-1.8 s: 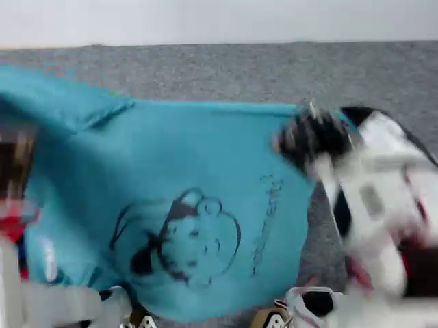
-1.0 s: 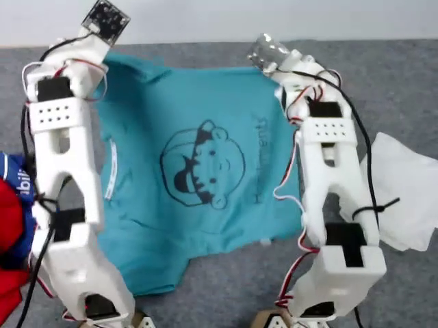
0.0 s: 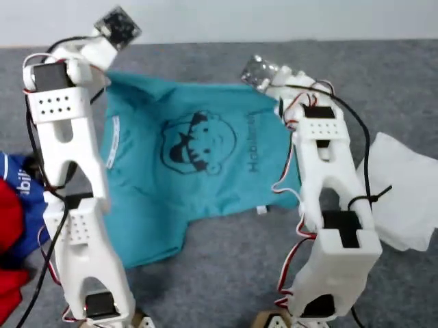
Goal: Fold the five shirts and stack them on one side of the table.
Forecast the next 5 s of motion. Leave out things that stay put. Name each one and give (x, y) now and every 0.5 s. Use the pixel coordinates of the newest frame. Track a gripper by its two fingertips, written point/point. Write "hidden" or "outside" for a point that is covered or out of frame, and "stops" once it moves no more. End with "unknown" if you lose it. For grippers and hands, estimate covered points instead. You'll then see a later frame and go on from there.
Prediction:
teal t-shirt: (190, 161) (190, 176) (189, 189) stops
left gripper: (101, 82)/(107, 79) (103, 129)/(109, 125) (104, 178)/(109, 174) (103, 228)/(106, 220) (100, 228)/(108, 216) (92, 188)/(106, 186) (104, 184)/(116, 181) (100, 171)/(110, 169) (102, 160)/(111, 160) (94, 154)/(104, 155) (105, 157)/(116, 158)
right gripper: (279, 96)/(284, 92) (283, 123)/(289, 120) (288, 152)/(292, 148) (288, 178)/(293, 170) (287, 177)/(297, 160) (278, 148)/(291, 139) (265, 151)/(275, 144) (270, 145)/(279, 139) (266, 142)/(275, 136) (269, 140)/(278, 134) (262, 134)/(273, 129)

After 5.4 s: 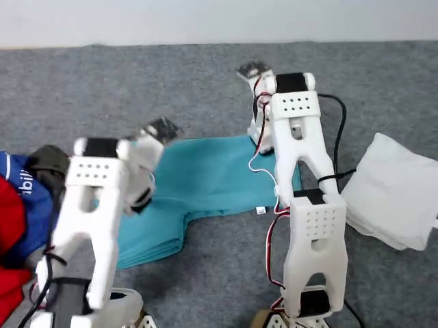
teal t-shirt: (187, 191) (187, 191) (187, 191) (187, 191) (187, 191) (187, 191) (187, 191) (190, 185) (194, 179) stops
left gripper: (136, 195)/(146, 200) (143, 219)/(151, 223) (120, 218)/(129, 223) (45, 223)/(55, 223) outside outside outside outside outside outside outside
right gripper: (260, 148)/(275, 143) (265, 156)/(278, 152) (258, 150)/(271, 145) (207, 173)/(217, 164) (133, 241)/(137, 226) (126, 262)/(130, 240) (126, 253)/(127, 247) (125, 230)/(127, 224) (127, 201)/(130, 195) (140, 175)/(144, 169) (154, 166)/(162, 155)

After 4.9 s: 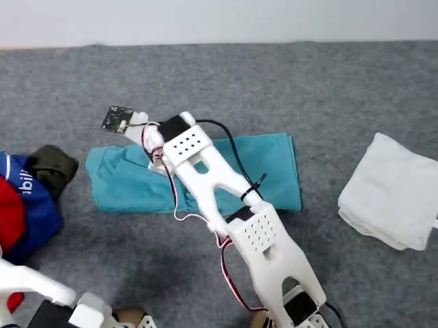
teal t-shirt: (194, 176) (195, 177) (195, 177) (195, 177) (195, 177) (195, 177) (194, 177) (203, 176) (226, 172) (217, 171) (193, 170)
right gripper: (152, 164)/(160, 152) (164, 176)/(171, 166) (169, 163)/(177, 154) (212, 148)/(226, 140) (253, 155)/(278, 150) (260, 165)/(291, 161) (265, 166)/(284, 164) (277, 160)/(283, 159) (294, 148)/(300, 148) (251, 144)/(256, 143) (182, 145)/(187, 141)

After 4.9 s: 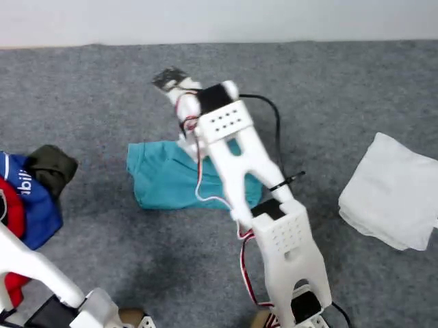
teal t-shirt: (196, 169) (183, 171) (183, 172) (183, 173) (183, 173) (183, 173) (183, 173) (180, 175) (175, 178) (172, 182) (174, 188)
left gripper: (0, 216)/(4, 213) (6, 206)/(14, 203) (8, 204)/(16, 201) (8, 204)/(16, 201) (8, 205)/(17, 201) (12, 206)/(20, 203) stops
right gripper: (190, 145)/(195, 141) (152, 146)/(157, 141) (144, 161)/(156, 146) (169, 154)/(183, 142) (190, 151)/(206, 140) (186, 160)/(204, 148) (184, 161)/(195, 154) (163, 182)/(167, 178) (140, 207)/(144, 202) (149, 183)/(153, 178) (158, 175)/(167, 163)

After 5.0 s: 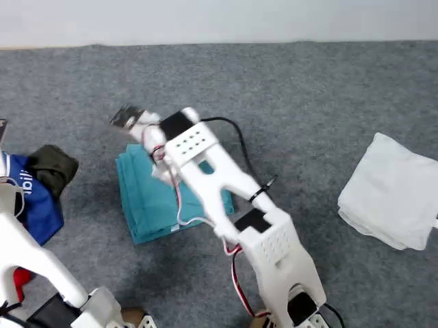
teal t-shirt: (174, 188) (179, 186) (183, 184) (183, 184) (182, 181) (181, 177) stops
left gripper: (12, 206)/(21, 203) (12, 206)/(21, 203) (12, 206)/(21, 203) (12, 206)/(21, 203) (15, 203)/(23, 200) (18, 200)/(26, 197) (21, 196)/(29, 193) (71, 187)/(82, 186) (114, 181)/(129, 182) (127, 187)/(147, 190) (132, 182)/(149, 185)
right gripper: (158, 175)/(167, 163) (160, 156)/(170, 145) (163, 138)/(174, 127) (144, 157)/(155, 143) (145, 149)/(156, 136) (146, 140)/(156, 128) (147, 133)/(158, 122) (189, 123)/(201, 114) (233, 118)/(247, 112) (280, 133)/(294, 130) (283, 134)/(296, 131)

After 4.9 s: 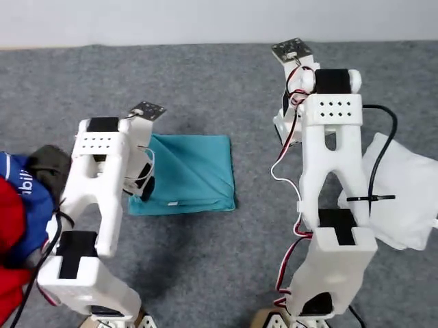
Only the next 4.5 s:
left gripper: (130, 182)/(149, 185) (138, 181)/(153, 186) (135, 187)/(149, 191) (133, 193)/(144, 197) (117, 191)/(132, 193) (102, 189)/(120, 189) (69, 192)/(87, 189) (34, 196)/(49, 191) (37, 193)/(51, 188) (47, 188)/(60, 183)
right gripper: (283, 134)/(296, 131) (283, 134)/(296, 131) (283, 134)/(296, 131) (283, 134)/(296, 131) (275, 143)/(289, 139) (267, 152)/(281, 148) (240, 172)/(254, 165) (207, 189)/(222, 180) (202, 174)/(220, 164) (193, 182)/(214, 170)

